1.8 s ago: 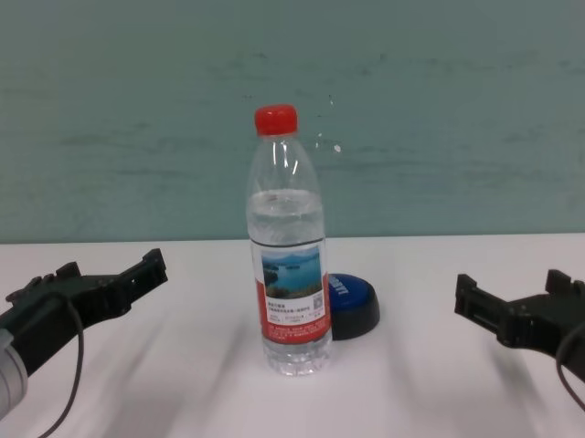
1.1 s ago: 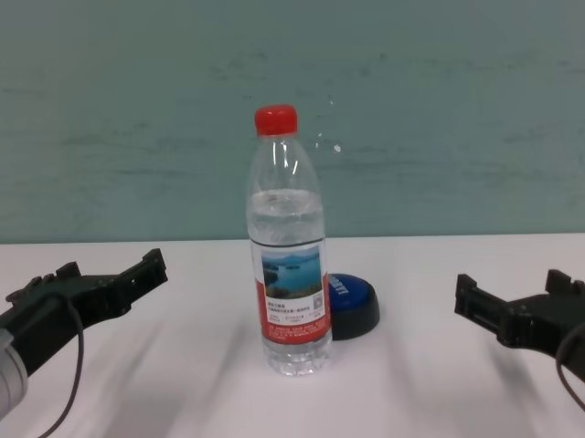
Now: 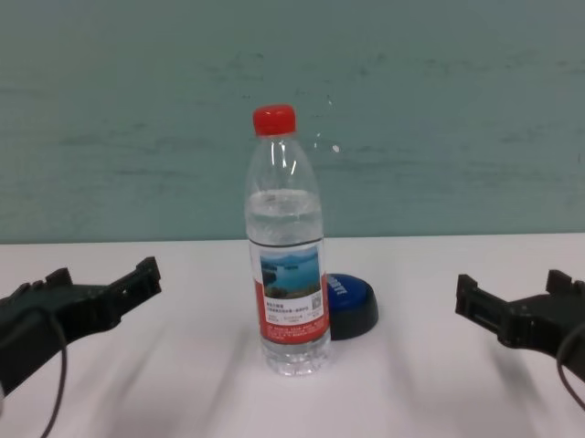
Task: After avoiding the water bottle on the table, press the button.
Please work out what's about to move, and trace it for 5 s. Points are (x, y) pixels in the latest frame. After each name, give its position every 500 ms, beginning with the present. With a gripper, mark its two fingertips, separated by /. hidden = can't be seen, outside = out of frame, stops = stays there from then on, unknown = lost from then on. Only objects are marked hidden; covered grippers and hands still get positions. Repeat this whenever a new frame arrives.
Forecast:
robot's left gripper: (40, 246)/(128, 255) (35, 250)/(128, 265) (87, 255)/(176, 282) (144, 256)/(225, 295) (161, 255)/(239, 299) (150, 258)/(227, 304) (83, 253)/(159, 300) (26, 233)/(99, 278) (19, 210)/(86, 253) (34, 198)/(97, 241) (38, 199)/(100, 242)

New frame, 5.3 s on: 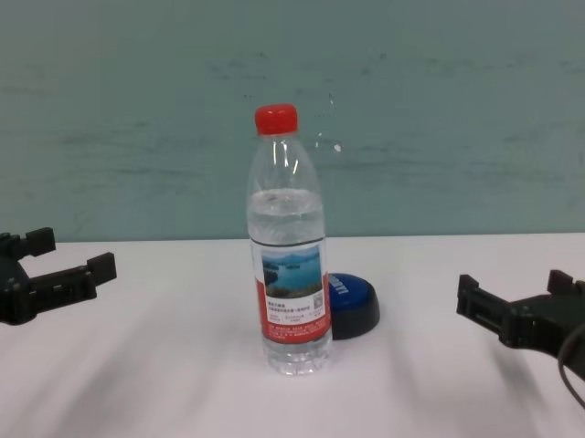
robot's left gripper: (39, 199)/(101, 242) (55, 195)/(116, 238) (80, 188)/(138, 228) (115, 183)/(169, 221) (147, 182)/(200, 219) (167, 181)/(218, 218) (171, 181)/(221, 218) (125, 182)/(180, 219) (64, 188)/(128, 230) (73, 204)/(144, 249) (97, 213)/(174, 256)

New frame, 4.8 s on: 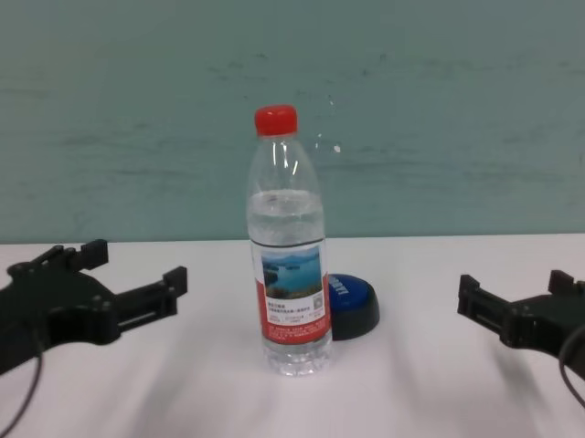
robot's left gripper: (89, 210)/(163, 255) (112, 219)/(191, 261) (148, 245)/(230, 290) (145, 252)/(231, 297) (127, 257)/(214, 298) (128, 263)/(214, 305) stops
robot's right gripper: (461, 267)/(546, 265) (461, 267)/(546, 265) (461, 267)/(546, 265) (461, 267)/(546, 265) (461, 267)/(546, 265) (461, 267)/(546, 265) (461, 267)/(546, 265) (460, 267)/(546, 265) (459, 260)/(543, 256) (462, 241)/(539, 237) (477, 222)/(547, 214)

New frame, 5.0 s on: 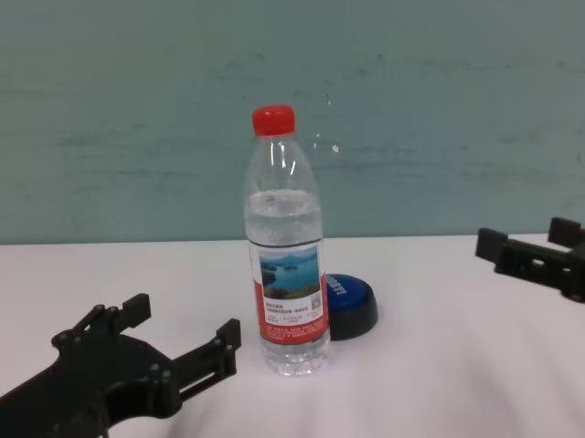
robot's right gripper: (477, 222)/(547, 214) (466, 255)/(535, 229) (449, 289)/(519, 252) (455, 286)/(527, 250) (453, 290)/(523, 255) (460, 291)/(529, 256) (497, 282)/(566, 250) (528, 268)/outside (526, 264)/outside (523, 264)/outside (509, 242)/(576, 221)

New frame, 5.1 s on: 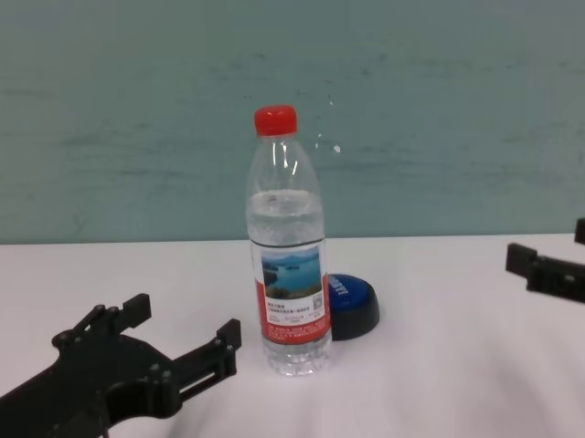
robot's right gripper: (504, 236)/(570, 215) (474, 212)/(535, 194) (446, 207)/(503, 193) (422, 206)/(476, 192) (392, 212)/(445, 198) (374, 222)/(425, 206) (359, 233)/(410, 217) (349, 251)/(400, 235) (346, 268)/(396, 251) (345, 264)/(396, 247) (351, 229)/(402, 212)

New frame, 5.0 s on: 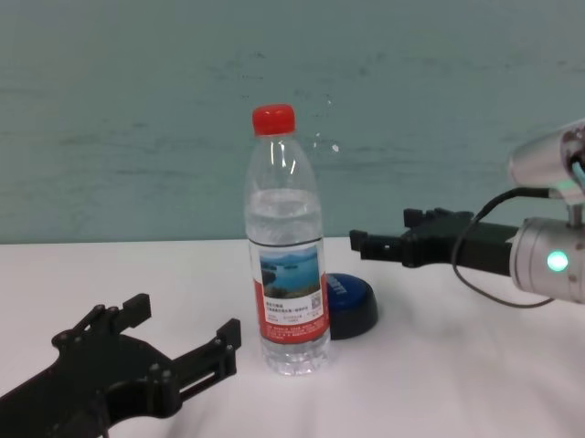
robot's right gripper: (351, 229)/(402, 212) (371, 203)/(425, 186) (416, 175)/(473, 159) (471, 162)/(534, 144) (505, 192)/(572, 174) (501, 221)/(569, 205) (474, 248)/(540, 237) (445, 279)/(508, 265) (435, 289)/(496, 271) (431, 297)/(490, 278) (430, 302)/(490, 283)

